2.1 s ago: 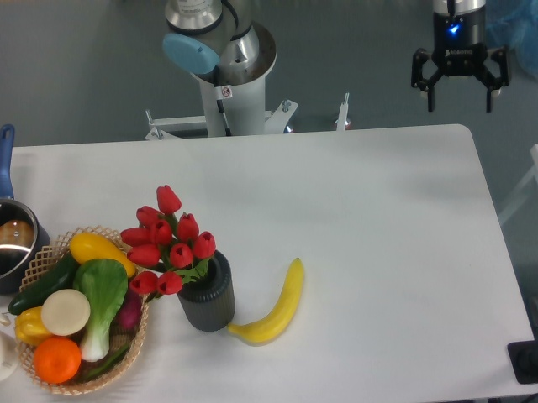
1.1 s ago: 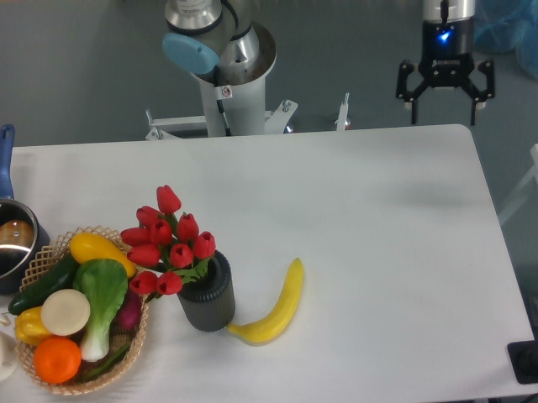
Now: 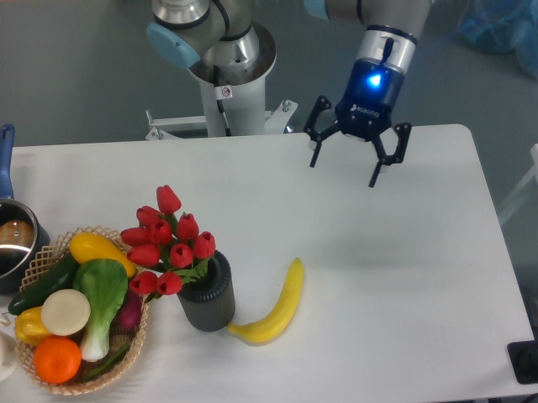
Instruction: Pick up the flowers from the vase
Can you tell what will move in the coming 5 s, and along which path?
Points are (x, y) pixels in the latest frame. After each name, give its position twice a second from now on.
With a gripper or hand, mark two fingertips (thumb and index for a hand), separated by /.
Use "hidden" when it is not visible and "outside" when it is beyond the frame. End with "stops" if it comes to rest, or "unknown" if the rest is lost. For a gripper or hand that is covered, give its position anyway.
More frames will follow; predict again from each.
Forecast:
red tulip bouquet: (171, 248) (171, 248) (171, 248) (171, 248) (171, 248) (168, 249) (175, 249) (174, 249) (173, 248) (172, 247) (179, 239)
human hand: outside outside outside outside outside outside (182, 401)/(207, 380) (191, 401)/(217, 385) (204, 401)/(232, 384) (221, 401)/(251, 377) (224, 401)/(255, 385)
gripper: (365, 187)/(311, 168) (336, 213)/(285, 188) (304, 230)/(259, 200) (269, 243)/(231, 209) (234, 266)/(202, 227) (210, 284)/(182, 242) (205, 283)/(178, 241) (201, 283)/(174, 241) (192, 279)/(174, 250) (185, 273)/(175, 257) (190, 271)/(181, 257)

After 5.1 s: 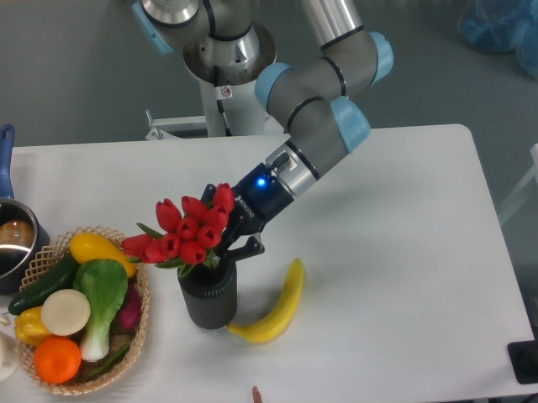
red tulip bouquet: (182, 237) (189, 226) (188, 225) (184, 225) (187, 220) (190, 210) (210, 199) (235, 187) (251, 169) (301, 165) (403, 163)
dark ribbed vase: (208, 289) (212, 287) (221, 292) (227, 296) (229, 296) (230, 295) (234, 290) (240, 284) (231, 277) stops
human hand: (224, 401)/(255, 387) (224, 401)/(255, 390) (224, 401)/(254, 393) (224, 401)/(254, 395) (224, 401)/(254, 395) (219, 401)/(249, 396) (214, 375)/(250, 358) (209, 338)/(253, 310) (210, 344)/(245, 316) (201, 368)/(214, 344) (200, 384)/(215, 360)
gripper: (193, 266)/(183, 252) (204, 252)/(192, 237) (203, 255)/(190, 239) (194, 260)/(181, 243) (195, 255)/(182, 238) (202, 246)/(188, 229) (208, 234)/(193, 218) (241, 223)/(224, 208) (249, 205)/(231, 190) (289, 207)/(270, 194) (417, 197)/(396, 190)

